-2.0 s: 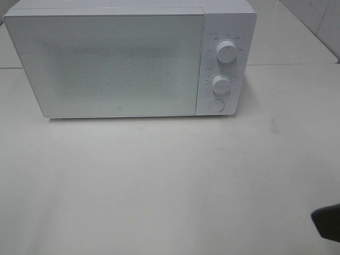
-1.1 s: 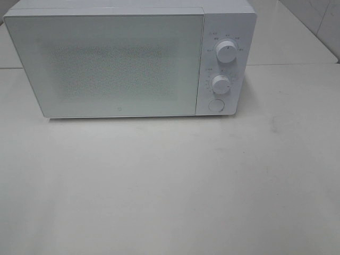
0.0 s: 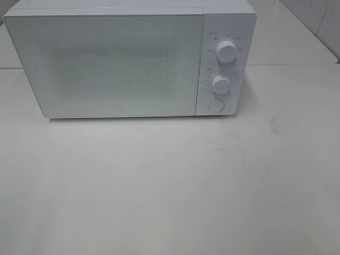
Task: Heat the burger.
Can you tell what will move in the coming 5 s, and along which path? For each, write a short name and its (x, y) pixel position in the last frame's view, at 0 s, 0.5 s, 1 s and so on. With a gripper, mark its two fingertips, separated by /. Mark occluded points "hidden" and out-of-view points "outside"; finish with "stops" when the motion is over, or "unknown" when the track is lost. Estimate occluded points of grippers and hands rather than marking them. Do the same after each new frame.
black robot gripper: outside outside outside (291, 69)/(339, 69) (278, 85)/(334, 86) (247, 105)/(308, 106) (226, 110)/(286, 111) (229, 104)/(271, 111) (247, 103)/(256, 114) (250, 117)/(250, 121) (241, 121)/(241, 125)

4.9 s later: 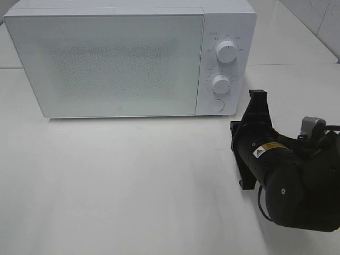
white microwave door: (112, 67) (112, 67) (112, 67) (112, 67) (112, 67) (103, 78) (80, 103) (73, 110) stops
black robot gripper: (243, 123)/(243, 126) (232, 114)/(232, 118) (224, 107)/(224, 110) (219, 104)/(219, 107) (216, 104)/(216, 107) (216, 103)/(216, 106) (216, 103)/(216, 106) (216, 103)/(216, 106) (216, 105)/(216, 109) (212, 112)/(213, 115) (204, 130)/(206, 132)

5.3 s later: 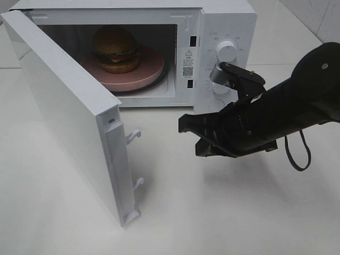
black robot gripper: (199, 148)/(202, 149) (211, 170)/(218, 169) (222, 154)/(232, 143) (219, 133)/(229, 107) (212, 128)/(219, 94) (192, 114)/(197, 78) (169, 106)/(174, 73) (154, 103)/(159, 70) (143, 98)/(147, 68) (138, 94)/(141, 65) (135, 91)/(137, 69)

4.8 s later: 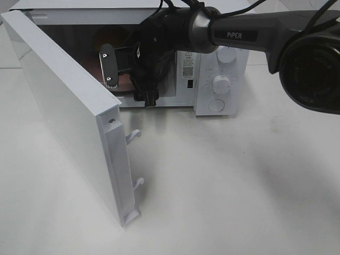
pink plate: (122, 68) (122, 68) (127, 67) (126, 70) (118, 75) (118, 76) (126, 82) (143, 93) (171, 102) (200, 109) (241, 120)
burger: (116, 49) (116, 49) (122, 49) (121, 52) (112, 57) (111, 57) (119, 62) (136, 71) (164, 74) (192, 75) (226, 80)
black robot gripper: (135, 92)/(138, 65) (134, 88)/(135, 76) (139, 86)/(139, 78) (138, 88)/(138, 83) (133, 94)/(133, 89) (137, 97)/(137, 91) (149, 105)/(147, 98) (169, 121)/(167, 113) (200, 139)/(196, 128) (231, 155)/(225, 143) (269, 174)/(263, 160)

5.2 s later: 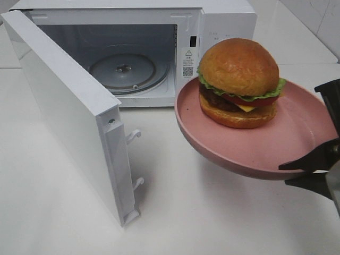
pink plate: (258, 125) (301, 133) (339, 122) (339, 125) hidden hidden hidden (339, 181) stops
burger: (240, 83) (284, 93) (339, 87) hidden hidden hidden hidden hidden hidden hidden hidden
black robot gripper: (285, 182)/(278, 167) (321, 192)/(316, 177) outside outside outside outside outside (336, 190)/(335, 181) (333, 188)/(332, 177) (329, 185)/(330, 170) (324, 193)/(332, 169)

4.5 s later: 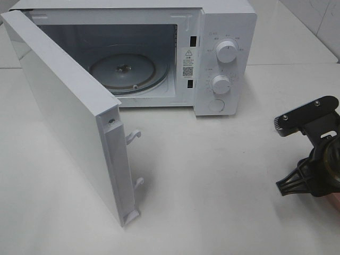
black robot gripper: (329, 185)/(329, 171) (324, 193)/(332, 169) (320, 200)/(335, 167) outside outside outside outside outside outside outside outside

